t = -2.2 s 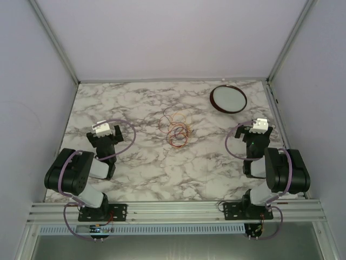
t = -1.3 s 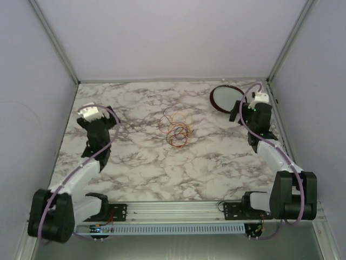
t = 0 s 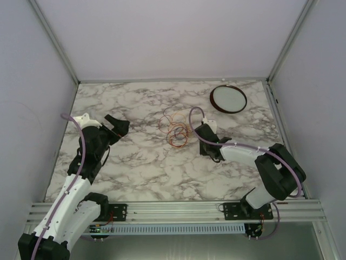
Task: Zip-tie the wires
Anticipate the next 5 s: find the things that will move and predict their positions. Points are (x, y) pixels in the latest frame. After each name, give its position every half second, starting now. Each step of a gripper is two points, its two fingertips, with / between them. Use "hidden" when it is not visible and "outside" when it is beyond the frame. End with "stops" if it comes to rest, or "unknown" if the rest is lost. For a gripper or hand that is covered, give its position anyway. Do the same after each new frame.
tangle of coloured wires: (177, 129) (177, 129) (177, 129) (177, 129) (177, 129) (178, 129) (181, 129) (195, 131) (221, 146) (226, 150) (225, 149)
yellow wire: (182, 124) (182, 124) (182, 124) (182, 124) (182, 124) (186, 117) (196, 97) (229, 65) (244, 64) (245, 67) (242, 70)
white wire: (177, 129) (177, 129) (177, 129) (177, 129) (177, 129) (178, 129) (181, 129) (195, 131) (221, 146) (226, 150) (225, 149)
white wire: (177, 129) (177, 129) (177, 129) (177, 129) (177, 129) (178, 129) (181, 129) (195, 131) (221, 146) (226, 150) (225, 149)
robot's left gripper: (115, 130)/(128, 121) (114, 129)/(127, 119) (124, 126)/(138, 119) (147, 109)/(162, 107) (157, 128)/(173, 126) (160, 139)/(176, 137) (165, 137)/(181, 136) (171, 133)/(187, 133) (202, 121)/(218, 130) (225, 121)/(239, 133) (243, 107)/(251, 114)
robot's right gripper: (205, 150)/(205, 150) (243, 125)/(243, 125) (250, 123)/(253, 123) (225, 106)/(239, 107) (182, 123)/(194, 121) (184, 116)/(184, 116) (199, 72)/(199, 72) (239, 34)/(240, 34) (257, 36)/(257, 36) (252, 41)/(253, 41) (249, 47)/(250, 47)

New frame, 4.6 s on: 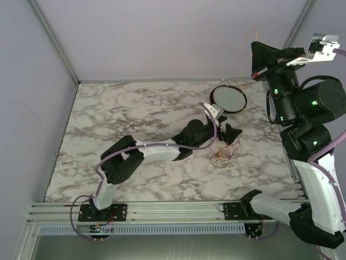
tangle of coloured wires: (226, 150) (225, 149) (217, 146) (183, 136) (183, 136) (183, 136) (181, 122) (177, 91) (181, 90) stops
yellow wire: (245, 68) (241, 71) (226, 74) (171, 80) (138, 100) (106, 125) (114, 130) (117, 133) (126, 132) (148, 123) (153, 120)
white wire: (226, 150) (225, 149) (217, 146) (183, 136) (183, 136) (183, 136) (181, 122) (177, 91) (182, 92) stops
white wire: (226, 150) (225, 149) (217, 146) (183, 136) (183, 136) (183, 136) (181, 122) (177, 91) (182, 92) stops
robot's left gripper: (228, 118)/(242, 130) (247, 107)/(249, 109) (201, 82)/(201, 82) (168, 42)/(168, 42) (129, 56)/(129, 56) (101, 86)/(101, 85) (111, 96)/(111, 96) (118, 100)/(118, 99) (134, 98)/(134, 98) (154, 92)/(154, 92) (163, 92)/(163, 92)
robot's right gripper: (253, 42)/(253, 42) (248, 50)/(249, 50) (241, 71)/(242, 71) (204, 112)/(222, 112) (190, 129)/(208, 128) (179, 139)/(196, 136) (182, 126)/(183, 126) (179, 84)/(189, 83) (181, 96)/(196, 93) (169, 139)/(179, 129) (156, 150)/(162, 137)

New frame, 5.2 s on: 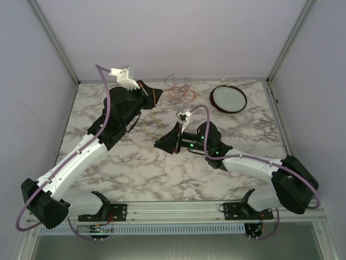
yellow wire: (153, 120) (148, 123) (145, 128) (144, 129) (146, 131) (151, 138) (161, 152) (165, 160) (165, 165) (185, 152) (184, 154)
robot's left gripper: (161, 90)/(161, 90) (141, 98)/(141, 98) (144, 101)/(145, 101) (144, 101)/(145, 101) (140, 101)/(141, 100) (131, 118)/(131, 118) (138, 142)/(139, 142) (148, 147)/(149, 147) (146, 151)/(148, 152) (140, 151)/(143, 152) (137, 152)/(142, 153)
robot's right gripper: (154, 145)/(155, 142) (171, 130)/(172, 129) (150, 150)/(158, 139) (144, 151)/(148, 144) (148, 148)/(148, 147) (172, 134)/(172, 134) (192, 146)/(192, 146) (207, 149)/(208, 149) (224, 145)/(224, 145) (233, 141)/(233, 141) (229, 149)/(230, 149)

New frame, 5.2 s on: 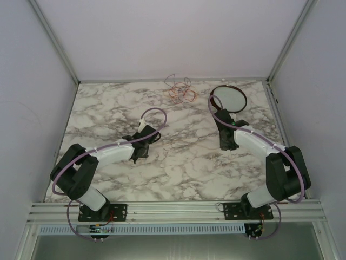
tangle of coloured wires: (181, 90) (181, 90) (181, 90) (181, 90) (181, 90) (181, 90) (183, 94) (193, 111) (200, 123) (199, 121) (199, 121)
yellow wire: (183, 154) (179, 159) (177, 161) stops
white wire: (182, 92) (182, 92) (182, 92) (182, 92) (182, 92) (182, 92) (184, 91) (193, 86) (201, 81) (205, 74) (208, 72)
white wire: (182, 92) (182, 92) (182, 92) (182, 92) (182, 92) (182, 92) (184, 95) (193, 105) (201, 113) stops
robot's left gripper: (137, 152)/(142, 153) (134, 149)/(145, 152) (131, 142)/(150, 145) (125, 130)/(145, 128) (126, 133)/(146, 130) (128, 134)/(147, 131) (134, 125)/(153, 123) (165, 102)/(181, 106) (191, 82)/(206, 88) (204, 84)/(204, 84) (211, 37)/(211, 37)
robot's right gripper: (228, 149)/(230, 149) (221, 144)/(231, 144) (213, 136)/(226, 136) (196, 107)/(208, 107) (187, 107)/(196, 106) (186, 106)/(187, 106) (193, 84)/(193, 84) (197, 57)/(198, 57) (200, 53)/(200, 53) (210, 51)/(210, 51) (226, 79)/(238, 79)

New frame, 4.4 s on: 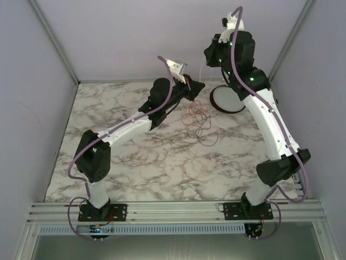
white wire: (204, 74) (207, 73) (210, 71) (206, 71) (194, 71) (181, 71) (164, 83) (150, 108) (137, 122) (139, 124) (150, 136)
white wire: (201, 111) (201, 111) (201, 111) (201, 110) (202, 107) (202, 104) (207, 94) (218, 91) (212, 111) (207, 113) (210, 126)
robot's left gripper: (204, 84)/(205, 84) (210, 48)/(210, 49) (212, 49)/(213, 49) (211, 48)/(212, 48) (205, 43)/(205, 43) (193, 44)/(193, 44) (145, 73)/(145, 73) (139, 109)/(139, 109) (123, 123)/(123, 123) (114, 127)/(114, 127) (119, 136)/(119, 137)
robot's right gripper: (206, 51)/(206, 51) (227, 74)/(233, 74) (209, 103)/(227, 99) (200, 107)/(216, 101) (192, 98)/(207, 92) (194, 95)/(194, 95) (215, 71)/(215, 71) (232, 82)/(232, 82) (239, 116)/(240, 116) (235, 119)/(235, 119) (231, 136)/(232, 136)

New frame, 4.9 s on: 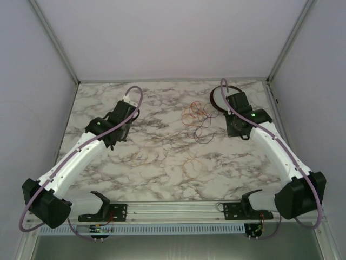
white wire: (149, 135) (156, 136) (162, 137) (168, 138) (172, 139) (172, 140) (171, 140) (166, 138) (165, 139) (168, 140) (171, 141)
white wire: (210, 126) (211, 128) (211, 131) (212, 133) (212, 133) (212, 133) (213, 133) (214, 133) (231, 127) (241, 126) (247, 126)
robot's left gripper: (117, 134)/(118, 134) (125, 146)/(127, 146) (126, 146)/(131, 147) (160, 132)/(169, 134) (179, 139)/(187, 141) (180, 141)/(186, 142) (177, 145)/(177, 145) (154, 141)/(154, 141) (150, 152)/(151, 152) (142, 137)/(142, 137) (160, 143)/(161, 143)
robot's right gripper: (232, 134)/(232, 134) (234, 139)/(234, 139) (235, 142)/(235, 142) (232, 141)/(232, 141) (231, 140)/(231, 140) (231, 140)/(231, 140) (232, 139)/(232, 139) (234, 137)/(234, 137) (250, 133)/(250, 133) (279, 128)/(280, 128) (277, 128)/(277, 128)

